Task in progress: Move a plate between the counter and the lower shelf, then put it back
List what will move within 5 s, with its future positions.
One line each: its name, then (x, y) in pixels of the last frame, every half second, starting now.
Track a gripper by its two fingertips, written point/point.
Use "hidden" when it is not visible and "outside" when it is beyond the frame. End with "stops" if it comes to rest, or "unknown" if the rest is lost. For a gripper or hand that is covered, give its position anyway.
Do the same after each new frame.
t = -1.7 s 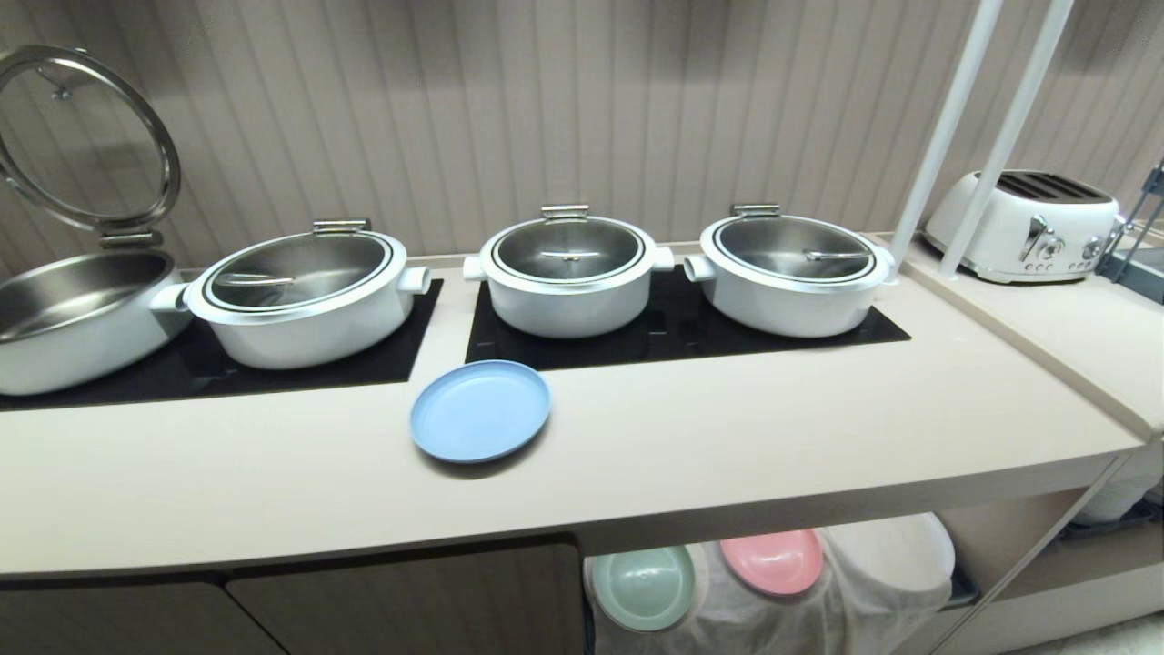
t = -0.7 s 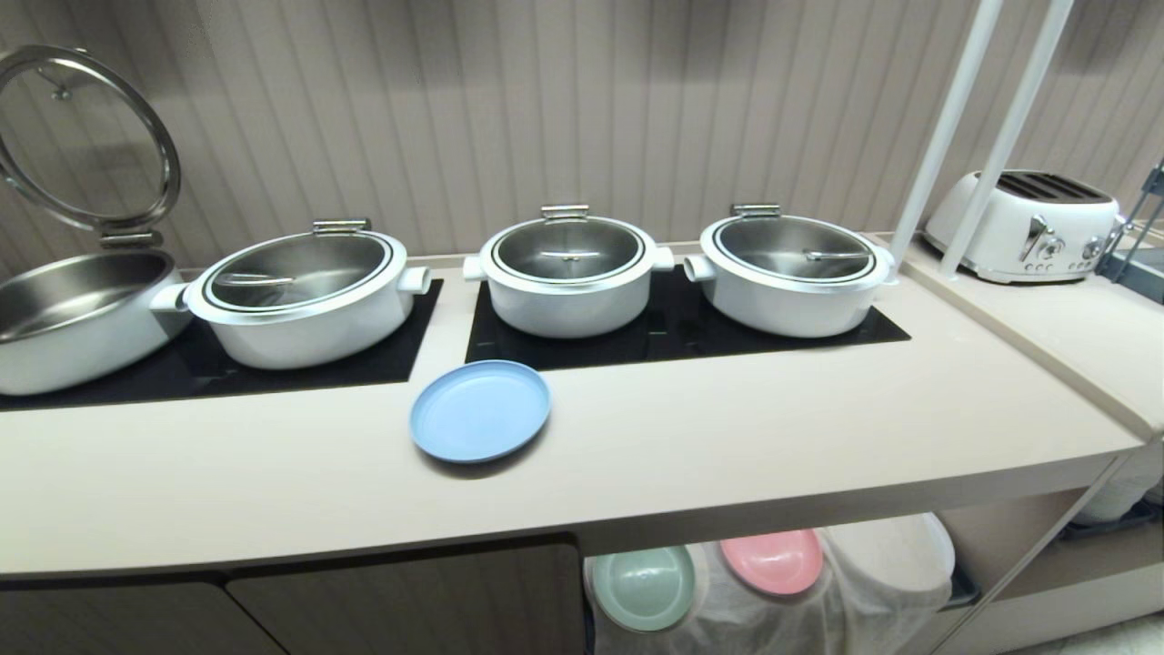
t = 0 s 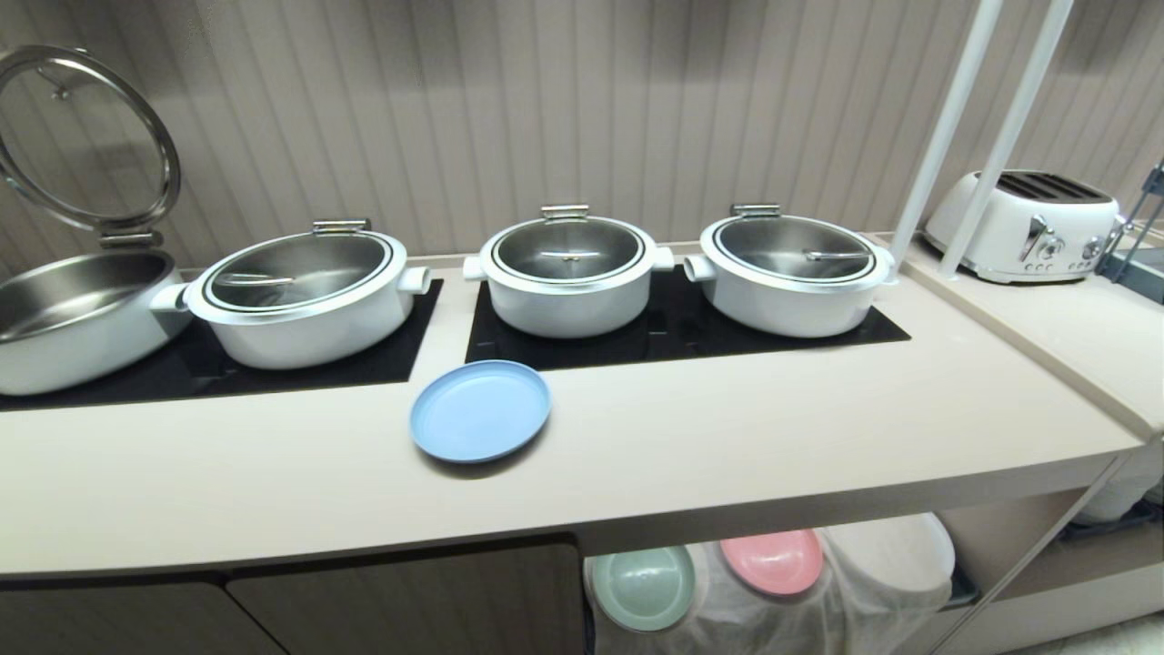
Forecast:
robot's left gripper: outside outside outside outside (46, 564)/(49, 565) (232, 450)/(235, 450) (375, 419)/(378, 418) (413, 424)/(416, 424) (430, 420)/(432, 420) (414, 412)/(417, 412) (396, 413)/(416, 411)

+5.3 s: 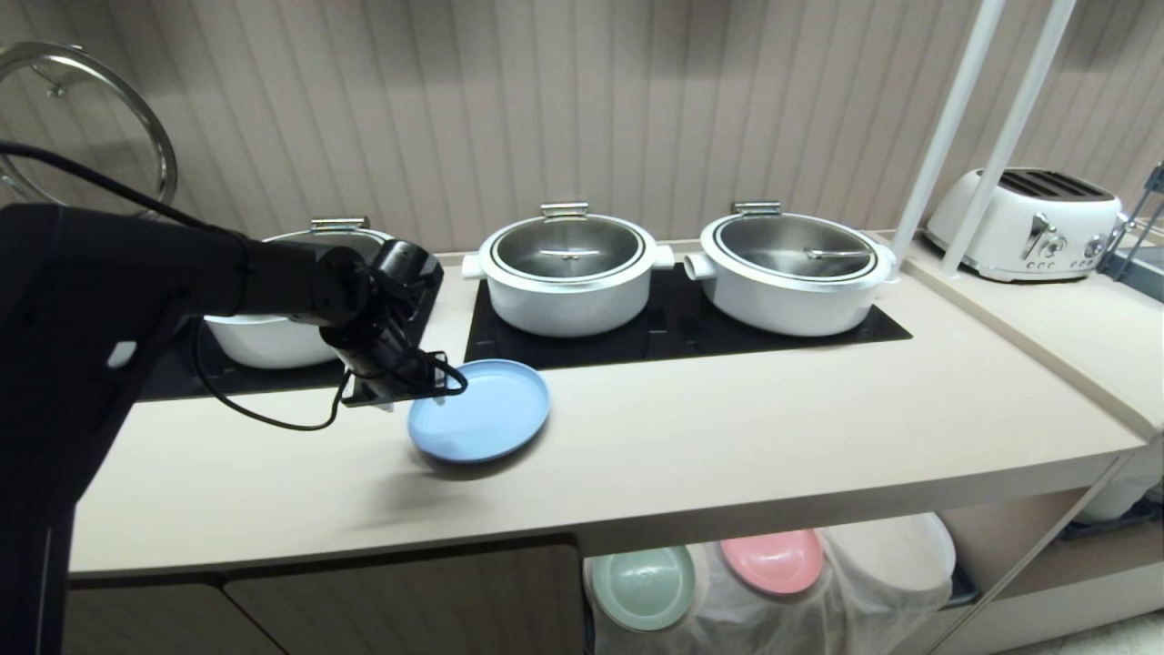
blue plate: (480, 411) (480, 411) (480, 411) (480, 411) (480, 411) (481, 411) (485, 411) (488, 412) (495, 413) (486, 423) (471, 444)
robot's left gripper: (389, 407)/(439, 400) (379, 414)/(447, 402) (373, 421)/(447, 409) (376, 431)/(451, 418) (375, 436)/(452, 423) (392, 434)/(437, 427) (414, 430)/(421, 429) (417, 431)/(423, 430) (421, 431)/(427, 430) (410, 439)/(416, 438) (387, 455)/(392, 454)

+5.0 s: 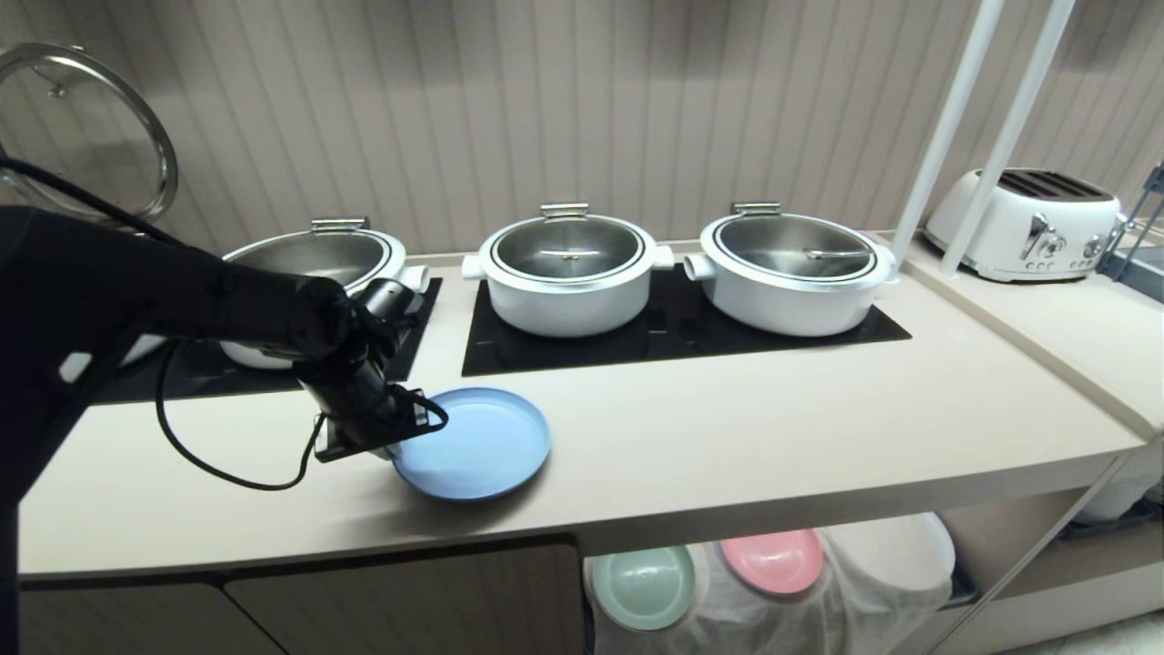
blue plate: (471, 444) (439, 477) (403, 514) (363, 556) (336, 610) (318, 653) stops
robot's left gripper: (387, 455)/(392, 454) (348, 494)/(353, 492) (300, 540)/(306, 537) (241, 589)/(247, 585) outside outside outside stops

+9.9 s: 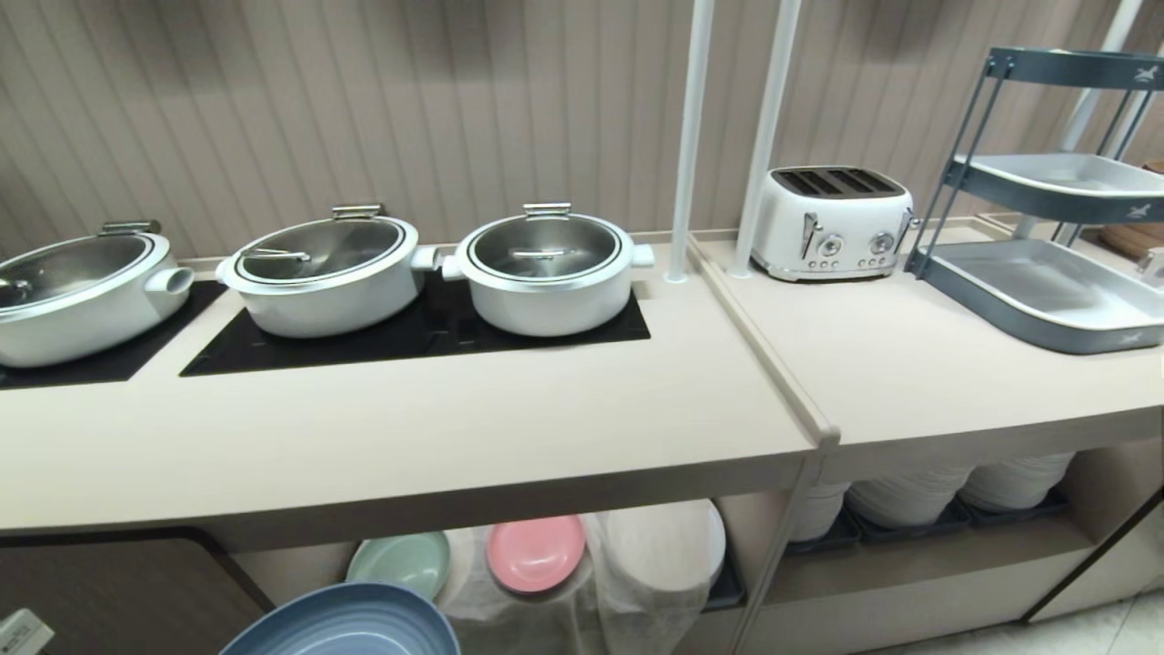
bamboo steamer basket: hidden hidden (1162, 126) (1106, 160) stops

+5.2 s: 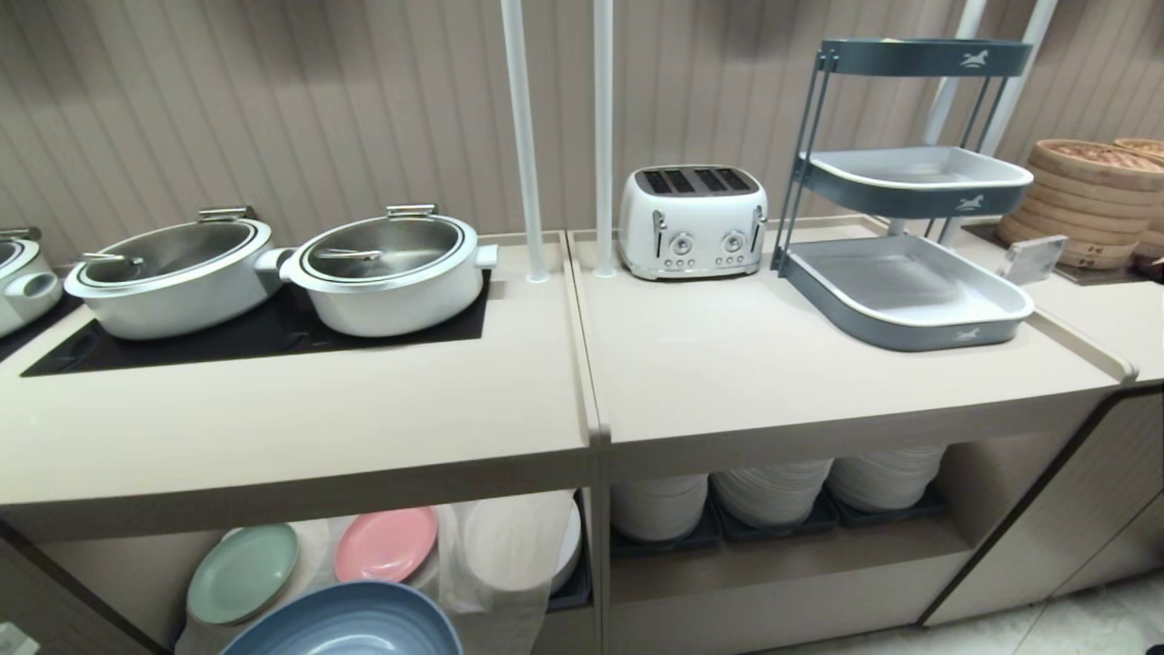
blue plate: (324, 653) (328, 653) (329, 653) (329, 653) (329, 653) (329, 653) (329, 653) (329, 653) (329, 653) (332, 647) (338, 613)
bamboo steamer basket: (1100, 166) (1108, 150) (1117, 135) (1128, 114) (1139, 85) (1149, 51) (1160, 17) hidden hidden hidden hidden

